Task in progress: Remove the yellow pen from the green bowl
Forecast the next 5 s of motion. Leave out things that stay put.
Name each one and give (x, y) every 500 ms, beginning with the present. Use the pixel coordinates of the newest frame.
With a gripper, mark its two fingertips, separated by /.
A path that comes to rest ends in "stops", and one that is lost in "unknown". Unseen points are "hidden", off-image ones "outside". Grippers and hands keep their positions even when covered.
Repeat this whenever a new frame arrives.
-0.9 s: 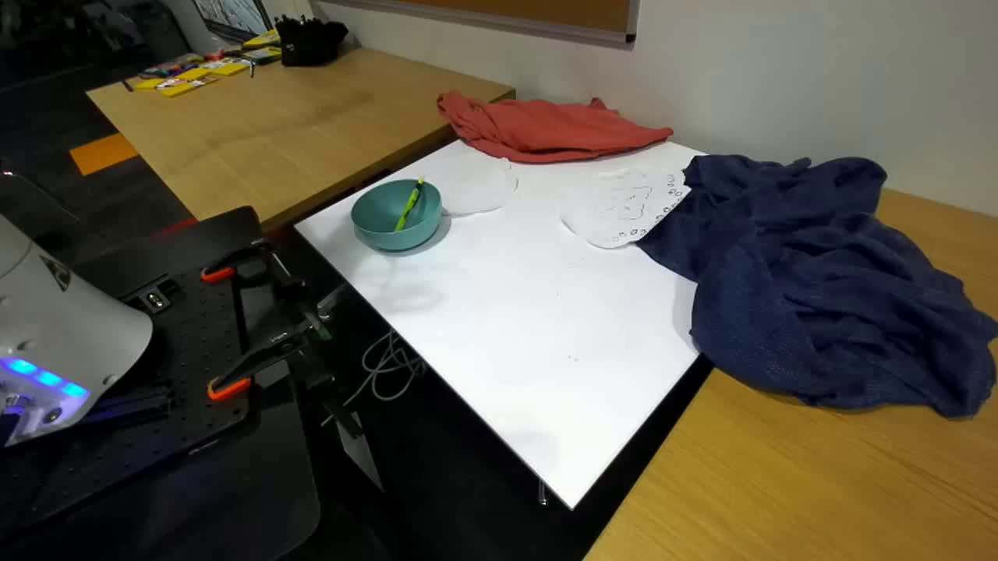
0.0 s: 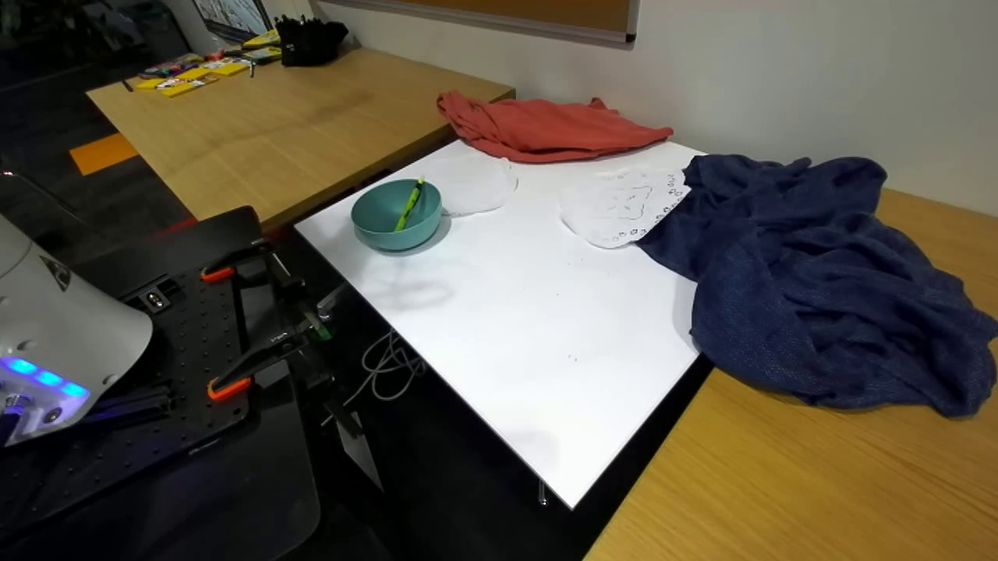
gripper: outside (310, 3)/outside (364, 77)/(326, 66) (394, 127)/(356, 118) (414, 160)/(376, 150) (413, 168)/(377, 158) (410, 181)/(374, 170) (416, 196)/(380, 185) (417, 207)/(389, 198) (410, 207)/(403, 205) (410, 200)/(405, 198)

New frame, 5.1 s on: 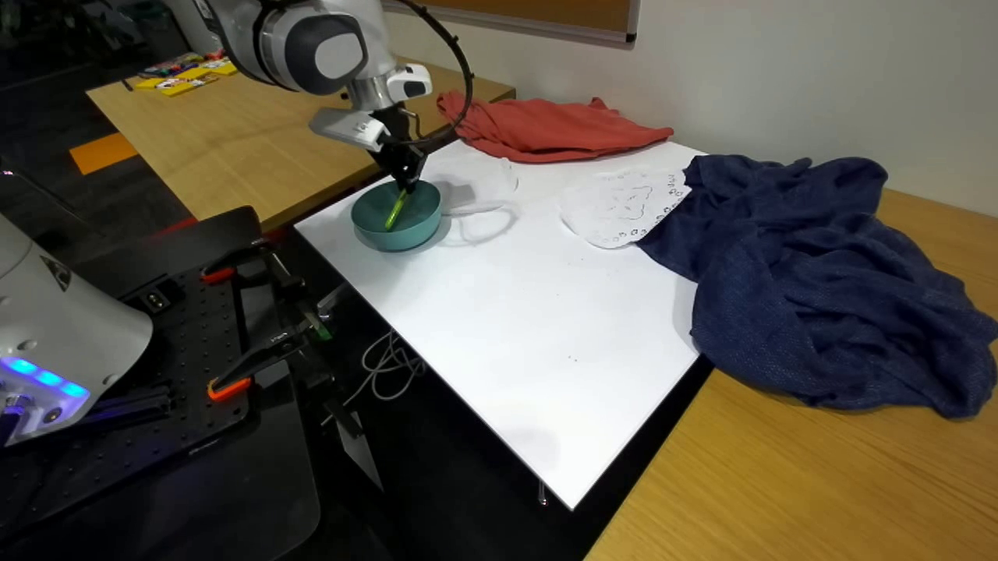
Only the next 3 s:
yellow pen: (404, 195) (426, 171) (455, 172) (462, 204) (467, 239) (485, 269) (487, 271)
gripper: (411, 192)/(406, 190) (425, 161)/(420, 159) (468, 166)/(464, 165) (466, 202)/(462, 199) (471, 236)/(467, 232) (481, 247)/(471, 234) (486, 248)/(466, 222)

